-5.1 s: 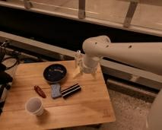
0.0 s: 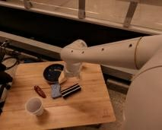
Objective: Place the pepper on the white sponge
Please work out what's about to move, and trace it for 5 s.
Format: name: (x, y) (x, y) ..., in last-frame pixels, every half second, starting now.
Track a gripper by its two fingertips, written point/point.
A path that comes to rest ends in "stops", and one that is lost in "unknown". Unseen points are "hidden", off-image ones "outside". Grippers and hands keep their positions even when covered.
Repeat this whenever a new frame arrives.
robot's right gripper: (61, 83)/(80, 79) (60, 83)/(79, 80) (59, 83)/(78, 80) (58, 84)/(77, 80) (58, 85)/(76, 81) (57, 84)/(75, 79) (42, 73)/(62, 69) (36, 72)/(56, 68) (41, 73)/(60, 69) (41, 74)/(59, 69) (38, 75)/(56, 70)

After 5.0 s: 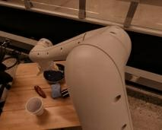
robot's right gripper: (38, 75)/(56, 70) (33, 79)/(51, 74) (32, 82)/(50, 76) (31, 84)/(49, 79) (30, 86)/(48, 80) (26, 89)/(44, 81) (27, 90)/(44, 83) (24, 92)/(42, 84) (24, 93)/(41, 85) (23, 93)/(40, 85) (21, 95)/(39, 86)

